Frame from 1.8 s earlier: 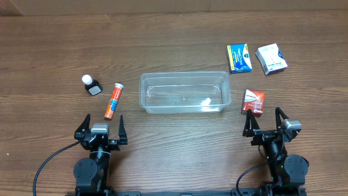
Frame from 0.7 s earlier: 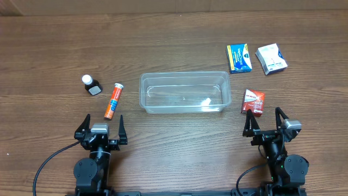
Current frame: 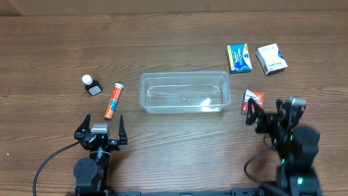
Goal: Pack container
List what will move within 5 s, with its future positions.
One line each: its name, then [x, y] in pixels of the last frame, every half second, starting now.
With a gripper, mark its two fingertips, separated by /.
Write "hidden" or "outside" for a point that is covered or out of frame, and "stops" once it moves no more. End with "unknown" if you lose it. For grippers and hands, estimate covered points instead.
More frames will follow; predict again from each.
blue and yellow VapoDrops box: [239, 58] [239, 58] [239, 58] [239, 58] [239, 58] [239, 58] [238, 58] [245, 49] [231, 51] [214, 76] [212, 83]
robot's right gripper: [250, 97]/[276, 99] [241, 46]/[267, 47] [236, 52]/[261, 52] [232, 46]/[256, 45] [224, 53]/[247, 54] [225, 58]/[247, 58] [229, 62]/[245, 62] [235, 55]/[252, 55] [221, 52]/[241, 51] [204, 83]/[225, 81] [203, 87]/[222, 88]

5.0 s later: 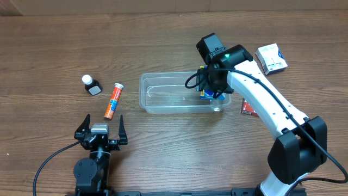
blue and yellow VapoDrops box: [212, 83] [215, 85] [215, 87] [214, 88] [213, 87] [213, 86] [212, 85] [212, 86] [207, 93] stops
robot's right gripper: [203, 87]/[222, 88] [205, 87]/[224, 86] [207, 91]/[226, 90] [204, 92]/[223, 91] [204, 91]/[222, 90] [204, 91]/[223, 90] [203, 90]/[222, 89] [202, 90]/[222, 89] [201, 90]/[223, 89] [196, 87]/[212, 85] [180, 89]/[190, 87]

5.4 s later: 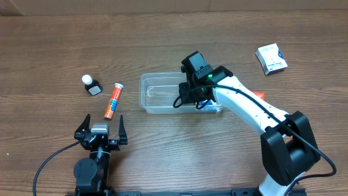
white box with blue markings: [271, 59] [271, 59] [271, 59] [271, 59] [271, 59] [271, 59] [271, 59] [271, 60] [270, 62] [259, 47] [236, 55]
robot's right gripper: [183, 97]/[190, 96] [186, 101]/[192, 100] [190, 99]/[197, 98] [181, 75]/[195, 72] [240, 42]/[267, 43] [270, 40]/[297, 39] [261, 57]/[285, 56] [259, 63]/[281, 62] [262, 65]/[277, 66] [254, 47]/[271, 49] [238, 49]/[257, 49]

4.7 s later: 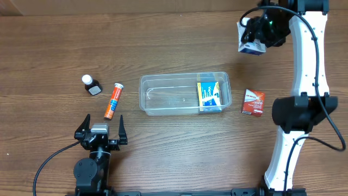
white box with blue markings: [251, 37] [226, 66] [219, 82] [213, 92] [212, 93] stops
robot's right gripper: [242, 40]/[259, 42] [216, 76]/[233, 75] [205, 91]/[222, 90] [204, 93]/[226, 92] [213, 91]/[216, 91] [209, 95]/[212, 95] [210, 82]/[219, 82] [250, 79]/[275, 83] [244, 98]/[266, 103] [241, 101]/[261, 106] [245, 102]/[260, 105]

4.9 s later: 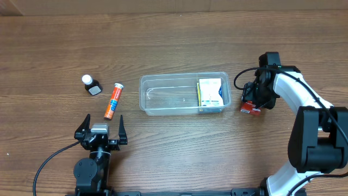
small red box: [252, 101] [260, 73] [196, 83] [190, 91] [187, 96] [186, 100] stops
robot's left gripper: [90, 115]/[121, 116] [91, 115]/[121, 116] [91, 115]/[121, 116] [91, 115]/[121, 116] [91, 115]/[121, 116] [91, 115]/[121, 116] [91, 115]/[121, 116] [91, 115]/[121, 116] [88, 110]/[120, 112] [81, 85]/[110, 81] [85, 85]/[111, 78]
robot's right gripper: [244, 101]/[259, 104] [250, 72]/[268, 75] [189, 86]/[205, 83] [183, 97]/[197, 95] [179, 96]/[196, 94] [184, 92]/[204, 89] [245, 62]/[272, 68] [287, 66]/[315, 79] stops

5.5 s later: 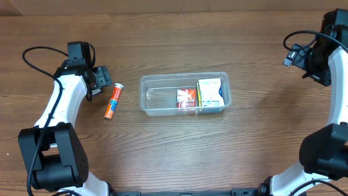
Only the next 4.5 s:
dark bottle with white cap: [92, 85] [119, 77] [146, 69] [159, 77] [162, 83] [163, 85] stops
robot's left gripper: [82, 85]/[104, 78] [89, 80]/[95, 79] [125, 57]/[132, 57] [156, 69]/[163, 70] [159, 79]/[165, 80] [159, 79]/[165, 80] [158, 80]/[166, 80] [120, 75]/[145, 75] [104, 101]/[129, 100] [103, 95]/[124, 97]

